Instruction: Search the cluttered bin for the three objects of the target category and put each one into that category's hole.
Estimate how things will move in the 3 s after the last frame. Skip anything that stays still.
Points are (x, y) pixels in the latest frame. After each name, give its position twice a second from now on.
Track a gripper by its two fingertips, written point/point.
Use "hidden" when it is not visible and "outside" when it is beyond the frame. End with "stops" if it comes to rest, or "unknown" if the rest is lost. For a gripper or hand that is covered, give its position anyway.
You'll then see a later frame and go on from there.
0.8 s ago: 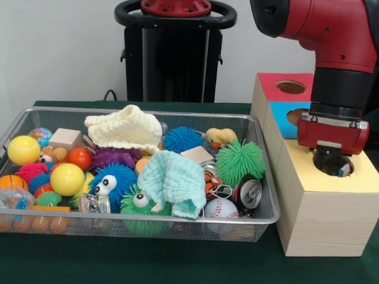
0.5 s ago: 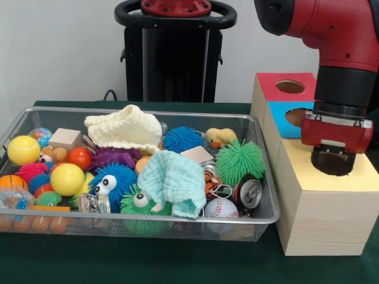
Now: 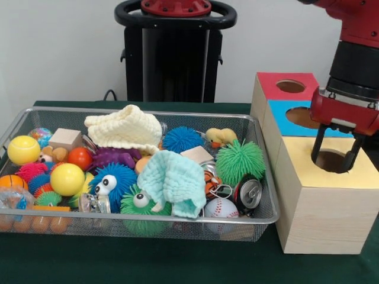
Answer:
gripper: (335, 168)/(312, 162) (335, 172)/(312, 166) (335, 172)/(312, 166) (335, 171)/(312, 165) (319, 156)/(319, 156) (322, 147)/(322, 147) (316, 146)/(316, 146)

